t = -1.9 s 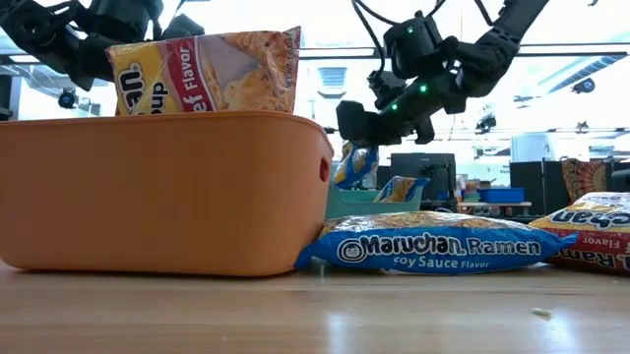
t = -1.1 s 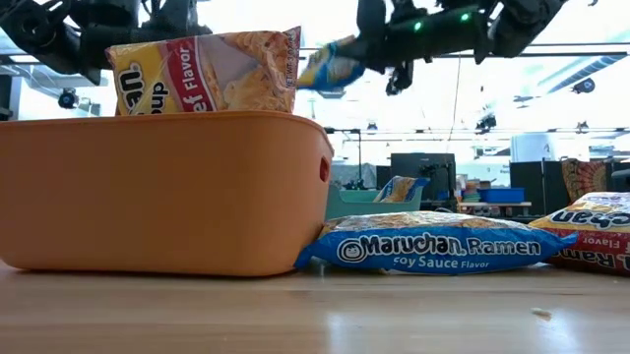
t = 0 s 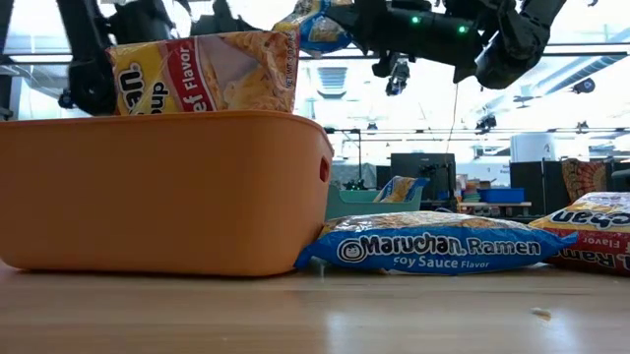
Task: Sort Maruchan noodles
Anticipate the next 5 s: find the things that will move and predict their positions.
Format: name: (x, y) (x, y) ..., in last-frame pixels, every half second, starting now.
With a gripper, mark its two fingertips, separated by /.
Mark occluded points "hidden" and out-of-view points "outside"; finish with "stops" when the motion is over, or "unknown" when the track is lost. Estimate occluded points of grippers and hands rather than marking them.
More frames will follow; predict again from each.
blue soy sauce ramen packet: (314, 27) (315, 25) (312, 28) (304, 33) (298, 38) (297, 43) (295, 44) (294, 43) (293, 41) (295, 42) (303, 49)
robot's left gripper: (295, 60)/(296, 34) (312, 40)/(315, 18) (314, 35)/(315, 27) (312, 39)/(312, 35) (293, 37)/(293, 34) (287, 41)/(286, 38) (289, 47)/(289, 44) (284, 35)/(282, 31) (284, 37)/(282, 33) (286, 40)/(283, 36) (291, 53)/(289, 47)
robot's right gripper: (328, 15)/(328, 17) (325, 16)/(326, 17) (322, 22)/(323, 23) (318, 27)/(322, 36) (321, 26)/(327, 41) (336, 27)/(344, 47) outside/(340, 35) (335, 11)/(341, 43) (318, 23)/(320, 60) (301, 21)/(298, 54) (301, 30)/(301, 39)

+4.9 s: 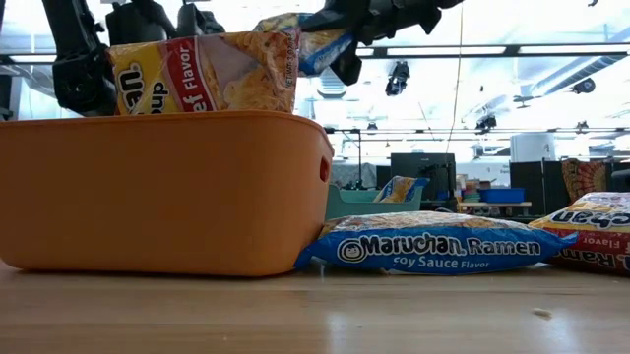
blue soy sauce ramen packet: (301, 46) (311, 58) (350, 118) (357, 160) (342, 183) (323, 191) stops
red and yellow beef ramen packet: (605, 233) (605, 233) (605, 233) (605, 233) (605, 233) (605, 233) (605, 233) (605, 233) (605, 233) (605, 233) (523, 224)
robot's left gripper: (290, 52)/(288, 47) (292, 68)/(287, 51) (276, 91)/(273, 70) (275, 95)/(275, 76) (275, 95)/(275, 76) (275, 96)/(275, 75) (275, 95)/(274, 73) (276, 93)/(274, 70) (277, 70)/(269, 43) (274, 50)/(263, 20) (274, 49)/(263, 19)
robot's right gripper: (301, 30)/(300, 41) (308, 39)/(308, 45) (353, 109)/(356, 111) (348, 148)/(351, 149) (332, 180)/(339, 180) (301, 163)/(314, 168) (315, 114)/(325, 122) (371, 74)/(367, 98) (573, 74)/(557, 99) outside (498, 223)/(498, 223)

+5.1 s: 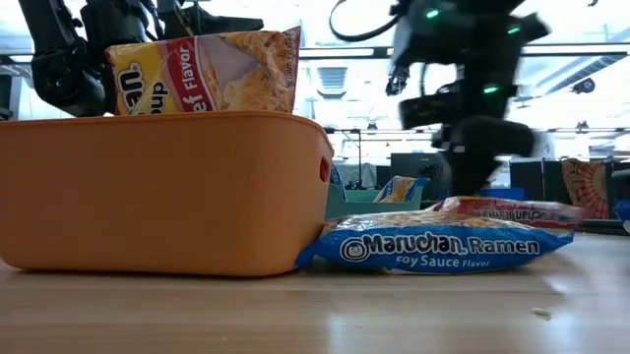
red and yellow beef ramen packet: (502, 222) (495, 220) (495, 220) (495, 220) (477, 221) (386, 222) (368, 222) (368, 222) (367, 222) (366, 221) (364, 218)
robot's left gripper: (274, 50)/(263, 20) (302, 82)/(300, 56) (322, 77)/(323, 57) (322, 80)/(323, 58) (322, 80)/(323, 58) (312, 115)/(314, 96) (311, 123)/(316, 104) (348, 165)/(355, 154) (350, 189)/(351, 188) (347, 214)/(347, 214) (345, 219)/(345, 219)
robot's right gripper: (458, 218)/(458, 218) (427, 178)/(427, 178) (521, 196)/(521, 196) (431, 164)/(431, 164) (474, 227)/(474, 227) (391, 185)/(391, 185) (422, 194)/(422, 194) (424, 192)/(425, 194) (419, 194)/(436, 212) (410, 201)/(431, 225) (377, 199)/(391, 225)

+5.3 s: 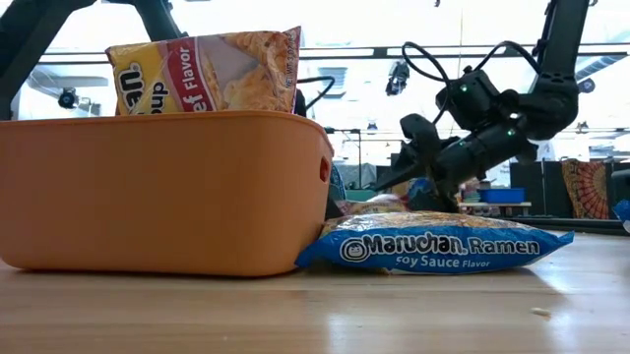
red and yellow beef ramen packet: (360, 216) (357, 213) (355, 203) (357, 181) (356, 169) (357, 172) (357, 172) (356, 170) (351, 162) (286, 113) (205, 55)
robot's left gripper: (347, 216)/(347, 216) (348, 215)/(348, 215) (350, 208)/(350, 208) (354, 104)/(354, 104) (332, 96)/(332, 85) (333, 149)/(336, 133) (334, 155)/(337, 145) (335, 152)/(336, 148) (334, 150)/(335, 148) (325, 103)/(324, 100) outside
robot's right gripper: (374, 193)/(385, 218) (359, 204)/(369, 223) (363, 211)/(365, 216) (356, 178)/(357, 179) (350, 150)/(350, 151) (352, 155)/(352, 155) (352, 155)/(352, 155) (352, 156)/(352, 156) (351, 150)/(351, 154) (368, 84)/(366, 97) (378, 39)/(383, 49)

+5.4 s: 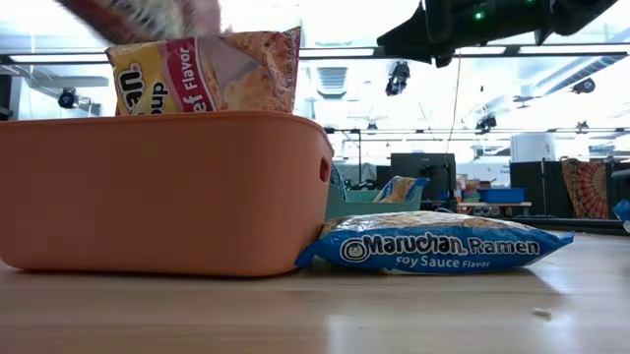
red and yellow beef ramen packet: (140, 8) (65, 55) (75, 58) (55, 84) (54, 86) (53, 88) (51, 89) (52, 99) (51, 101) (50, 101) (42, 120)
robot's left gripper: outside (92, 35)/(94, 28) (101, 28)/(105, 20) (97, 72)/(100, 64) (114, 94)/(121, 78) (132, 29)/(130, 15) (158, 100)/(157, 99) (172, 157)/(172, 157) (179, 178)/(179, 178) (163, 132)/(163, 132) (168, 175)/(168, 175)
robot's right gripper: (377, 42)/(383, 50) (383, 59)/(389, 63) (385, 65)/(391, 67) (385, 68)/(392, 71) stops

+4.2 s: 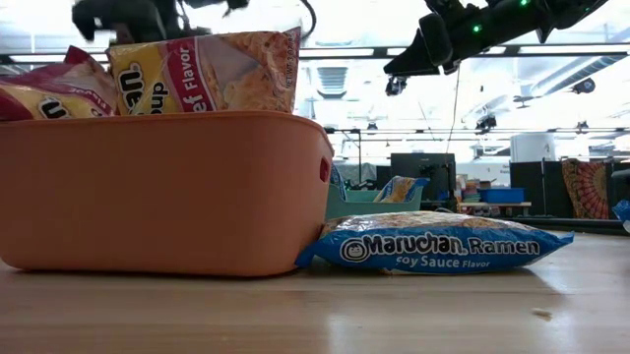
red and yellow beef ramen packet: (50, 99) (48, 106) (39, 125) stops
blue soy sauce ramen packet: (433, 243) (433, 243) (433, 243) (433, 243) (433, 243) (431, 243) (427, 243) (418, 240) (404, 232) (411, 228) (411, 228)
robot's left gripper: (155, 156)/(155, 156) (159, 154)/(159, 154) (164, 186)/(164, 186) (188, 154)/(188, 154) (272, 31)/(272, 31) (280, 24)/(280, 24) (279, 10)/(279, 10) outside outside (296, 13)/(296, 13) (336, 78)/(336, 78)
robot's right gripper: (384, 70)/(391, 73) (384, 70)/(390, 73) (384, 70)/(390, 73) (385, 71)/(389, 81) (411, 27)/(409, 56) (433, 68)/(436, 97) (460, 184)/(449, 194) (427, 233)/(416, 235) (412, 237)/(405, 235) (405, 192)/(399, 189) (391, 133)/(391, 139)

